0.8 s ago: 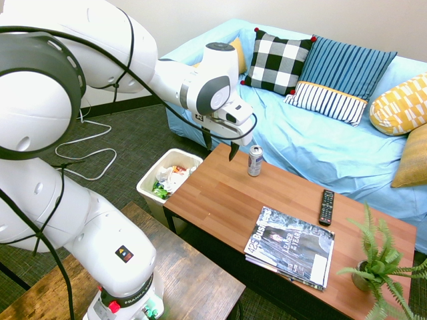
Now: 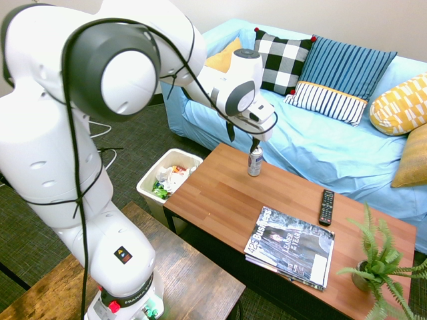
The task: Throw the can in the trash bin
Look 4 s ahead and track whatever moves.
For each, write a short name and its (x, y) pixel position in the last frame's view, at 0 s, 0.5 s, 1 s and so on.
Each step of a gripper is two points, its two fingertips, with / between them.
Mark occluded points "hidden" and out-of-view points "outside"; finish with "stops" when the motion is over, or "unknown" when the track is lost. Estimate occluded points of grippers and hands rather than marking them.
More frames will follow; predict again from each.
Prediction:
silver drink can: (255, 161) (255, 161) (255, 161) (255, 161) (255, 161) (246, 150) (236, 139) (202, 126) (174, 143)
gripper: (253, 151)/(236, 140) (262, 151)/(247, 141) (268, 156)/(255, 147) (266, 159)/(253, 149) (264, 160)/(251, 150) (261, 160)/(251, 152) (243, 139)/(234, 134) (203, 122)/(193, 118) (178, 138)/(168, 135)

